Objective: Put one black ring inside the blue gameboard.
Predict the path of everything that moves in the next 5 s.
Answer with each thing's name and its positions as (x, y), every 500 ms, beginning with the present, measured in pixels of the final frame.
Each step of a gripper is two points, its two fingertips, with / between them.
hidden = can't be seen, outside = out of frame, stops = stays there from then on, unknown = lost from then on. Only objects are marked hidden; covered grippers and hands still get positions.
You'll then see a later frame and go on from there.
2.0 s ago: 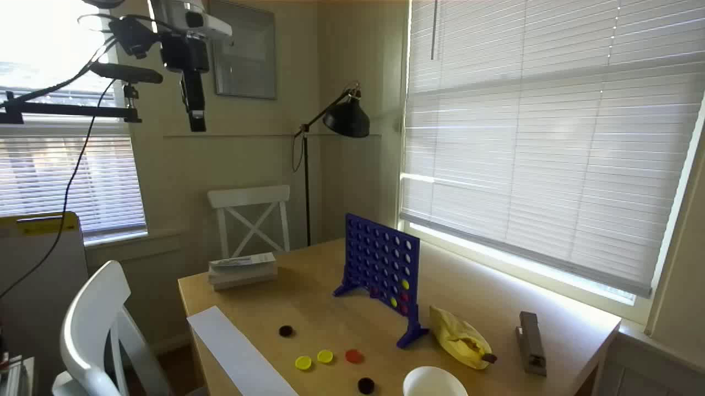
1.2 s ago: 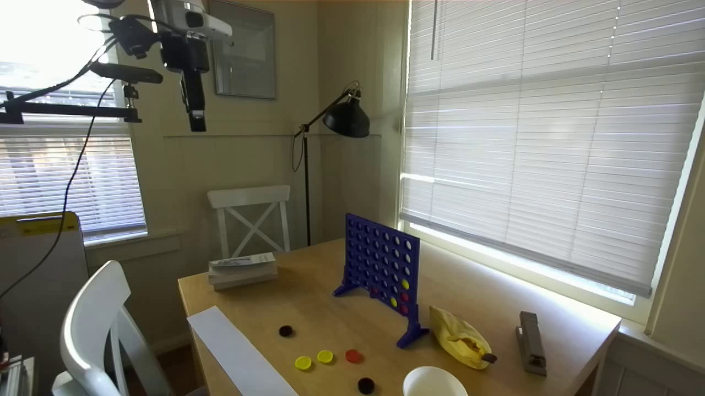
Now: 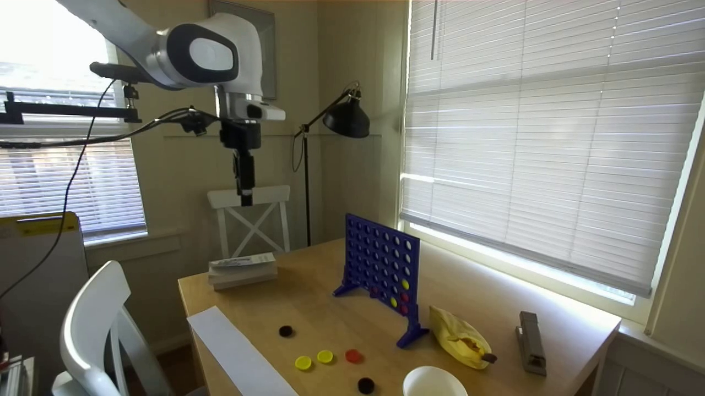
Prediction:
gripper: (246, 205)/(242, 195) (250, 234)/(243, 222) (251, 248)/(244, 235) (255, 254)/(248, 241) (271, 280)/(264, 265) (278, 307)/(271, 289) (280, 316)/(272, 299) (280, 323)/(272, 305) (289, 337)/(279, 319) (291, 336)/(282, 320) (291, 332)/(286, 324)

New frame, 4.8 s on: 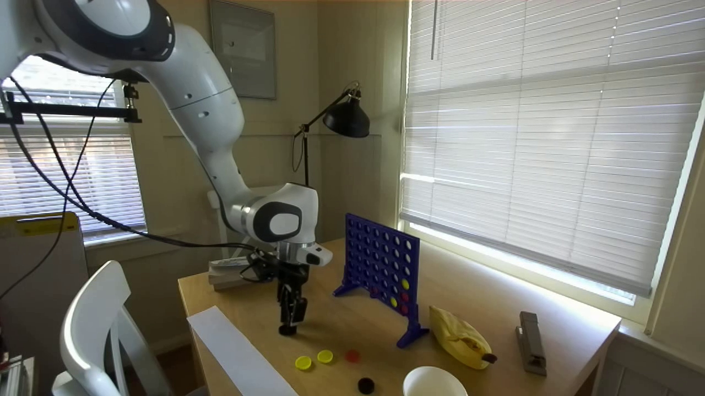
black ring: (286, 330) (285, 329) (311, 297) (338, 264) (363, 232) (379, 211) (390, 198) (391, 200) (382, 209) (382, 215) (382, 222)
gripper: (290, 333)/(283, 323) (289, 331)/(285, 325) (297, 301)/(294, 294) (338, 256)/(333, 250) (367, 232)/(360, 228) (390, 198)/(381, 196) (394, 197)/(385, 195) (396, 194)/(387, 193) (388, 205)/(379, 203) (391, 204)/(382, 202) (387, 221)/(378, 218)

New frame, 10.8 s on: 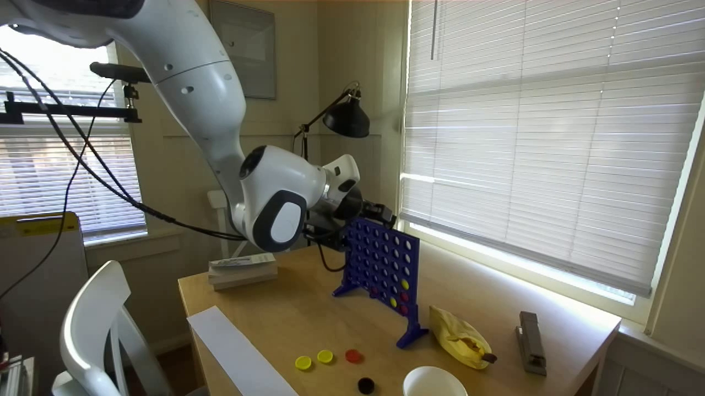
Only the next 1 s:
black ring: (389, 225) (387, 296) (387, 296)
gripper: (392, 221)/(382, 219) (397, 194)/(374, 193) (354, 192)/(331, 187)

